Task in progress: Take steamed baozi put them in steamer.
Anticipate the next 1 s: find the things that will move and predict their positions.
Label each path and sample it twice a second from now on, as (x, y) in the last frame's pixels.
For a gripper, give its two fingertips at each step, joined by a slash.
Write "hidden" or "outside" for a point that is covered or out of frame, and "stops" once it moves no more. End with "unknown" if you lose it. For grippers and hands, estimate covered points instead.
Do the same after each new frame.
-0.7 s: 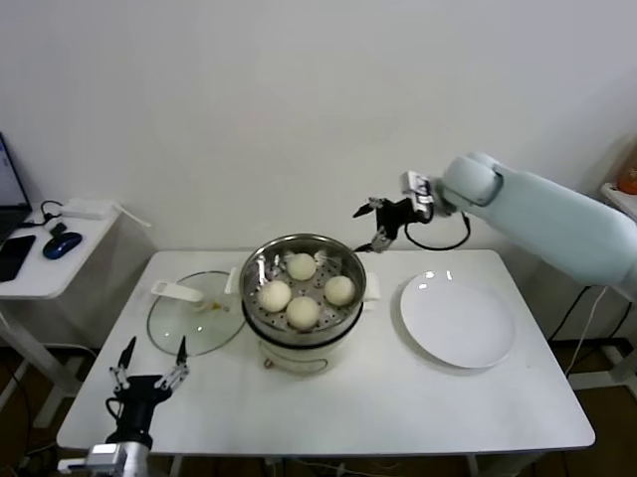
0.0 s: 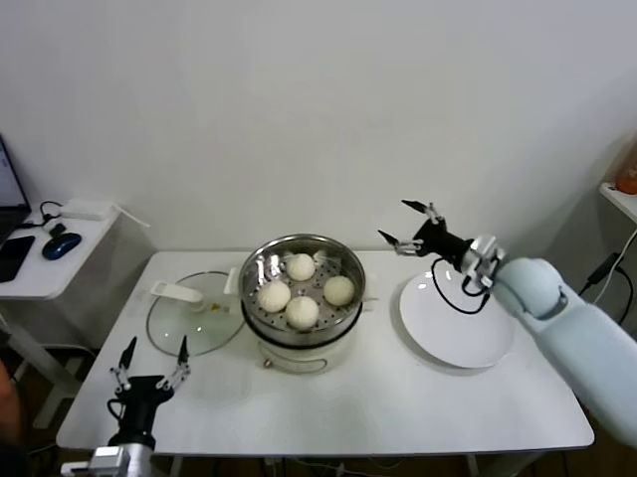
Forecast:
robot's right gripper: (406, 201)/(381, 230) (435, 231)/(400, 249) (440, 273)/(403, 283)

